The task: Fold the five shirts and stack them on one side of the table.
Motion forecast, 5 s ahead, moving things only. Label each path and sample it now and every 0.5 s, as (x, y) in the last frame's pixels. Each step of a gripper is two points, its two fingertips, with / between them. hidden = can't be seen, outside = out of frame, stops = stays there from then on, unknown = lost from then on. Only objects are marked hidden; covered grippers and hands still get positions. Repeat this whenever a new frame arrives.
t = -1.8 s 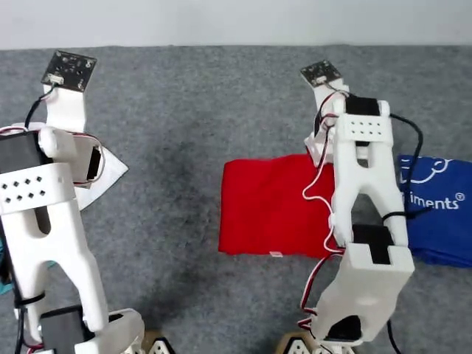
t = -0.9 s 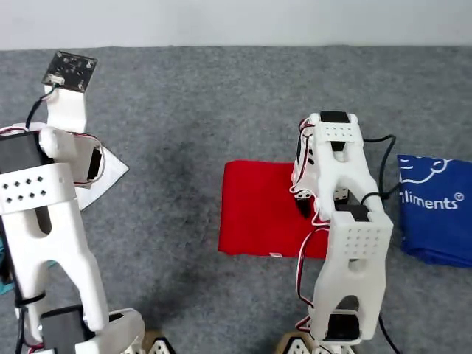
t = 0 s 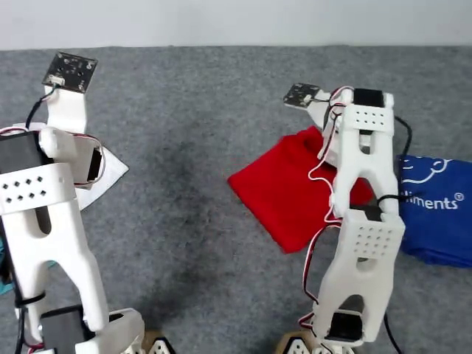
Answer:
red folded shirt: (300, 187) (299, 178) (299, 178) (299, 178) (299, 178) (299, 174) (358, 167) (411, 181) (454, 195) (456, 205) (456, 205)
left gripper: (83, 164)/(74, 162) (86, 174)/(77, 173) (86, 174)/(77, 173) (70, 177)/(61, 177) (57, 180)/(48, 180) (56, 181)/(47, 181) (56, 181)/(47, 181) (56, 181)/(47, 181) (56, 181)/(47, 181) (56, 180)/(47, 180) (56, 177)/(47, 177)
right gripper: (325, 167)/(337, 154) (332, 142)/(346, 131) (310, 139)/(339, 144) (299, 165)/(334, 176) (291, 183)/(323, 195) (306, 176)/(316, 178) (361, 157)/(369, 158) (418, 170)/(425, 168) (465, 184)/(470, 180) (470, 195)/(471, 192) (462, 184)/(471, 182)

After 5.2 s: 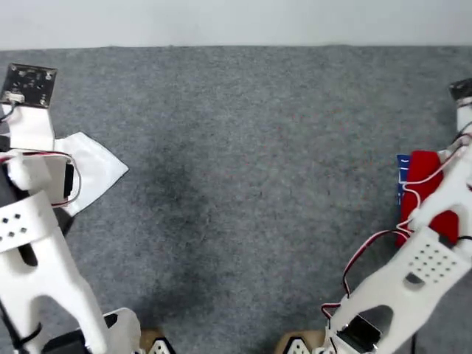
left gripper: (56, 176)/(47, 176) (56, 176)/(47, 176) (55, 177)/(46, 177) (59, 191)/(51, 191) (63, 200)/(54, 200) (63, 202)/(53, 202) (61, 208)/(48, 208) (49, 224)/(26, 228) (38, 239)/(9, 247) (26, 248)/(6, 257) (16, 257)/(5, 264)
right gripper: (459, 180)/(471, 178) (471, 173)/(471, 176) outside (471, 163)/(471, 168) (461, 178)/(471, 185) (415, 200)/(439, 209) (360, 223)/(383, 229) (353, 237)/(379, 242) (347, 248)/(374, 253) (346, 244)/(371, 249) (345, 241)/(369, 246)

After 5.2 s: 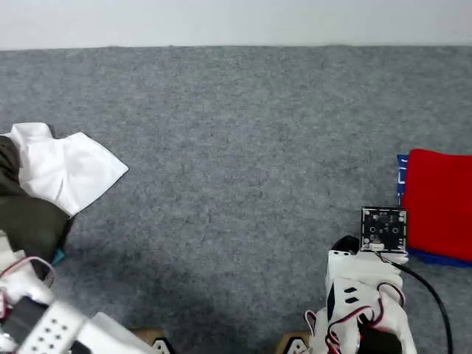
dark olive printed shirt: (15, 215) (15, 216) (15, 216) (15, 215) (14, 206) (9, 180) (92, 136) (210, 148) (165, 192) (160, 193) (158, 193)
left gripper: (15, 262)/(6, 268) (10, 264)/(3, 270) (6, 265)/(1, 270) (6, 257)/(1, 262) (6, 216)/(1, 221) (17, 151)/(9, 154) (85, 33)/(75, 31) (190, 43)/(181, 38) (127, 164)/(119, 159) (89, 188)/(84, 183) (75, 199)/(71, 194)
right gripper: (345, 241)/(369, 246) (345, 241)/(369, 246) (345, 241)/(369, 246) (345, 241)/(369, 246) (345, 241)/(369, 246) (345, 241)/(369, 246) (345, 241)/(369, 246) (345, 241)/(369, 246) (327, 239)/(354, 239) (265, 237)/(284, 223) (198, 238)/(212, 220)

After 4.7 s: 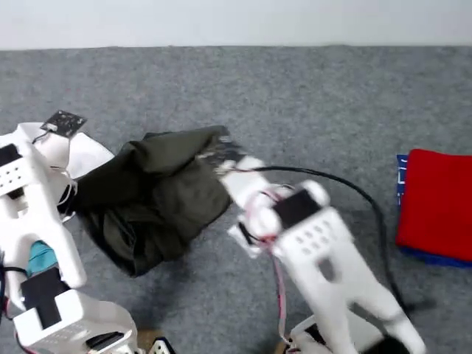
left gripper: (77, 195)/(72, 190) (75, 200)/(71, 194) (74, 201)/(70, 195) (74, 201)/(70, 195) (82, 196)/(77, 191) (101, 190)/(96, 184) (117, 198)/(111, 193) (131, 206)/(125, 201) (131, 207)/(125, 202) (130, 205)/(124, 200) (118, 172)/(111, 169)
right gripper: (244, 236)/(261, 218) (182, 243)/(196, 225) (152, 252)/(165, 237) (156, 251)/(164, 243) (173, 229)/(179, 223) (203, 203)/(210, 195) (206, 218)/(216, 206) (209, 231)/(221, 216) (210, 232)/(220, 222) (217, 225)/(223, 219) (253, 184)/(259, 178)

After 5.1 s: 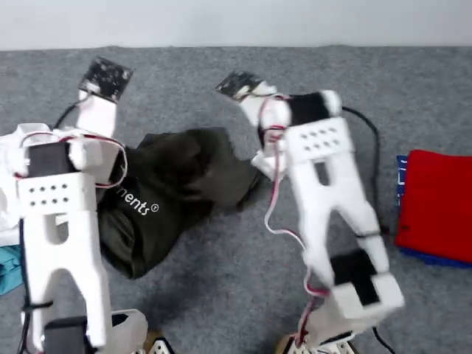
dark olive printed shirt: (167, 190) (173, 170) (246, 144) (252, 122) (262, 127) (232, 182) (207, 218) (205, 223) stops
left gripper: (115, 164)/(108, 161) (112, 105)/(104, 100) (120, 78)/(111, 74) (73, 45)/(65, 39) (67, 53)/(59, 45) (98, 97)/(90, 90) (107, 152)/(99, 146) (94, 203)/(87, 198) (84, 223)/(77, 219) (86, 227)/(79, 223) (86, 227)/(79, 223)
right gripper: (263, 173)/(268, 167) (311, 94)/(320, 88) (424, 13)/(437, 10) (465, 15)/(470, 12) outside (471, 53)/(471, 59) (398, 116)/(405, 112) (276, 221)/(294, 200) (213, 262)/(224, 240) (171, 280)/(180, 257) (171, 283)/(180, 266)

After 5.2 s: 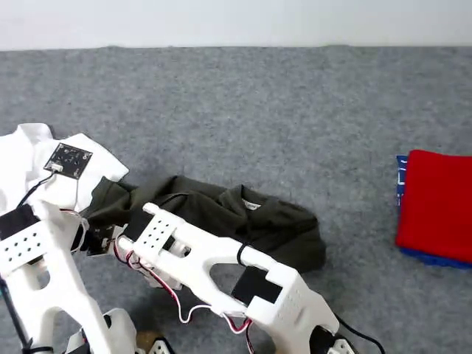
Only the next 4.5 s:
dark olive printed shirt: (203, 223) (203, 223) (199, 221) (203, 219) (212, 214) (215, 214) (215, 214) (222, 204) (227, 170) (231, 120)
left gripper: (86, 227)/(79, 223) (86, 227)/(79, 223) (78, 224)/(58, 215) (104, 231)/(82, 212) (136, 265)/(113, 232) (119, 267)/(97, 238) (123, 267)/(103, 245) (133, 236)/(123, 225) (96, 159)/(89, 152) (28, 50)/(19, 44)
right gripper: (171, 284)/(180, 269) (174, 275)/(179, 268) (192, 221)/(198, 215) (230, 184)/(236, 178) (256, 167)/(262, 161) (264, 165)/(270, 159) (264, 165)/(270, 159) (274, 153)/(280, 147) (338, 98)/(347, 93) (440, 15)/(451, 12)

